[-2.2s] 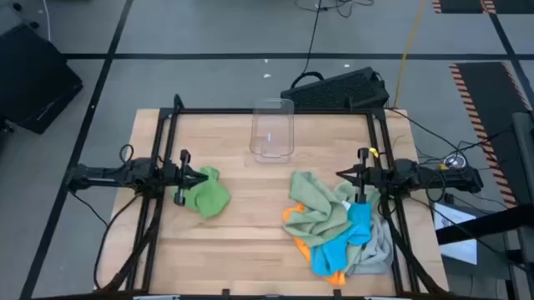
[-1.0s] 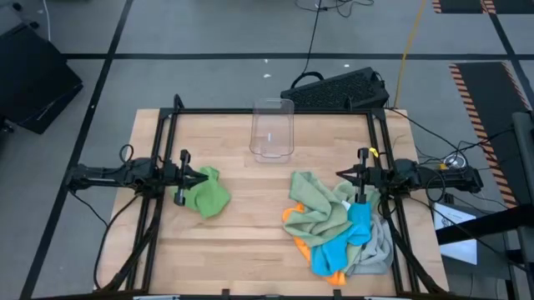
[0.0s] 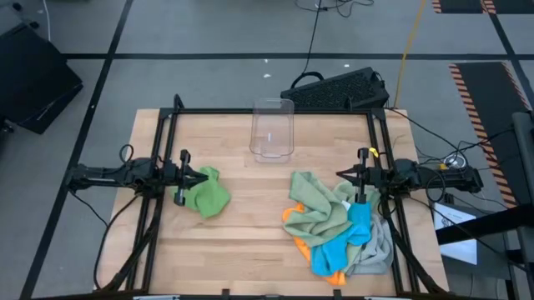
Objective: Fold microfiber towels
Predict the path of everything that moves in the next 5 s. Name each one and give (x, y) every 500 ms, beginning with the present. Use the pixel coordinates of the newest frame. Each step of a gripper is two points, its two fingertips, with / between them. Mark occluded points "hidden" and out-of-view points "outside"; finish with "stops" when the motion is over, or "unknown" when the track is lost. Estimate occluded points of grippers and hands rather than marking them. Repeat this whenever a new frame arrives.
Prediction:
robot's left gripper: (209, 177)/(209, 179) (209, 178)/(209, 179) (209, 175)/(209, 177) (201, 169)/(201, 171) (193, 156)/(193, 158) (206, 154)/(205, 156) (223, 161)/(222, 163) (233, 163)/(233, 165) (259, 173)/(259, 178) (282, 184)/(280, 195) (289, 194)/(287, 203)
robot's right gripper: (334, 175)/(334, 175) (334, 175)/(334, 175) (334, 175)/(334, 175) (334, 175)/(334, 175) (334, 175)/(334, 175) (335, 173)/(335, 173) (338, 163)/(338, 163) (335, 153)/(335, 153) (320, 163)/(320, 163) (310, 173)/(310, 173) (311, 183)/(312, 179)

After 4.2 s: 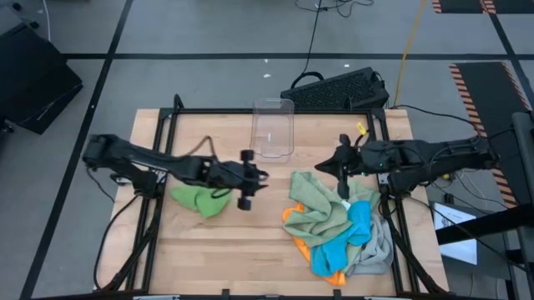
robot's left gripper: (270, 176)/(270, 186) (286, 188)/(284, 198) (292, 194)/(290, 203) (292, 193)/(290, 199) (291, 193)/(291, 193) (290, 189)/(290, 189) (286, 187)/(284, 191) (290, 186)/(286, 191) (290, 186)/(286, 189) stops
robot's right gripper: (315, 168)/(315, 168) (309, 180)/(309, 177) (311, 187)/(312, 183) (312, 195)/(313, 190) (312, 195)/(313, 191) (308, 198)/(309, 194) (305, 205)/(306, 201) (308, 213)/(308, 209) (308, 214)/(309, 210) (308, 213)/(308, 209) (308, 210)/(309, 204)

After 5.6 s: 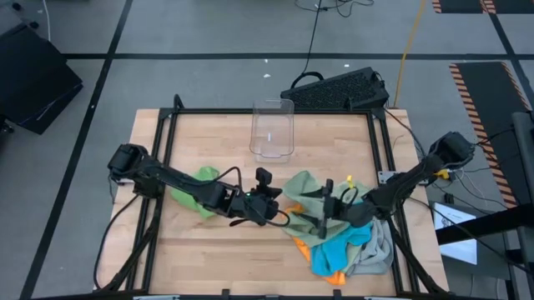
sage green towel: (315, 209) (315, 210) (314, 210) (314, 210) (313, 210) (311, 211) (309, 212) (306, 213) (302, 213) (292, 214) (282, 217)
robot's left gripper: (282, 190)/(282, 190) (281, 195)/(281, 195) (283, 199)/(282, 203) (287, 198)/(286, 212) (287, 203)/(285, 212) (287, 204)/(287, 205) (273, 189)/(273, 190) (266, 187)/(266, 187) (262, 191)/(262, 191) (243, 194)/(243, 194) (229, 227)/(229, 227)
robot's right gripper: (295, 213)/(299, 196) (288, 204)/(291, 196) (289, 206)/(289, 205) (290, 211)/(290, 211) (290, 215)/(290, 215) (291, 216)/(291, 214) (299, 228)/(300, 218) (310, 245)/(309, 234) (315, 242)/(314, 240) (317, 227)/(317, 227) (303, 227)/(303, 222)

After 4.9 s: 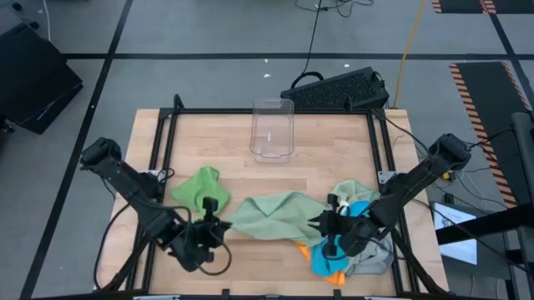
sage green towel: (283, 217) (280, 217) (279, 213) (279, 210) (274, 205) (276, 205) (280, 203) (281, 203) (282, 203) (279, 206) (272, 218)
robot's left gripper: (232, 225)/(232, 225) (227, 219)/(227, 220) (228, 202)/(228, 202) (224, 181)/(225, 182) (217, 177)/(217, 178) (232, 188)/(232, 189) (237, 168)/(237, 168) (246, 177)/(246, 177) (246, 177)/(246, 177) (247, 186)/(247, 186) (231, 226)/(230, 227)
robot's right gripper: (307, 225)/(308, 222) (304, 246)/(302, 235) (309, 241)/(308, 233) (309, 231)/(309, 231) (321, 212)/(321, 212) (320, 208)/(321, 207) (314, 206)/(318, 196) (301, 231)/(300, 221) (298, 227)/(296, 219) (291, 224)/(291, 224) (308, 216)/(308, 216)

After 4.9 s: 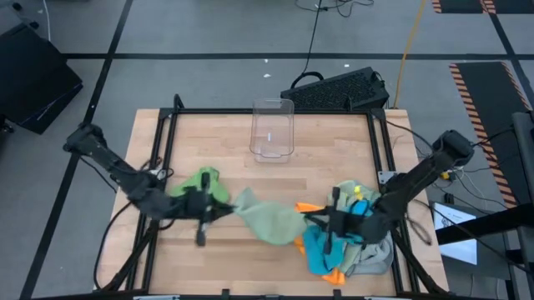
sage green towel: (272, 218) (270, 217) (269, 213) (270, 209) stops
robot's left gripper: (237, 213)/(237, 213) (226, 201)/(226, 201) (227, 183)/(227, 183) (228, 181)/(228, 181) (229, 174)/(230, 175) (229, 164)/(229, 165) stops
robot's right gripper: (303, 214)/(303, 214) (314, 205)/(314, 205) (310, 188)/(311, 186) (310, 193)/(313, 184) (308, 214)/(309, 205) (306, 201)/(305, 197) (304, 171)/(304, 171) (310, 175)/(312, 168) (315, 201)/(315, 196) (309, 206)/(310, 199) (298, 200)/(299, 197)

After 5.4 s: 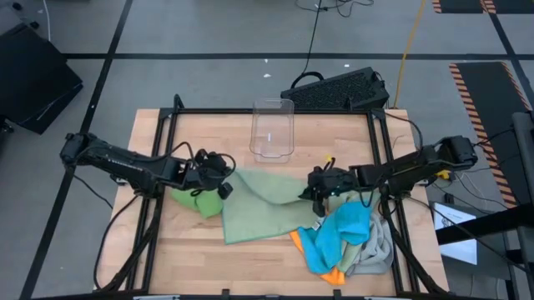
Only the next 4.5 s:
robot's left gripper: (232, 169)/(232, 170) (237, 190)/(237, 191) (239, 211)/(239, 212) (233, 228)/(233, 230) (232, 229)/(232, 231) (231, 229)/(231, 239) (244, 220)/(245, 232) (254, 201)/(255, 212) (236, 185)/(238, 195) (227, 182)/(231, 193)
robot's right gripper: (298, 197)/(298, 196) (310, 200)/(310, 200) (316, 205)/(316, 205) (314, 208)/(314, 207) (314, 211)/(314, 210) (314, 211)/(314, 210) (313, 210)/(313, 209) (317, 209)/(317, 209) (323, 212)/(323, 207) (322, 187)/(323, 181)

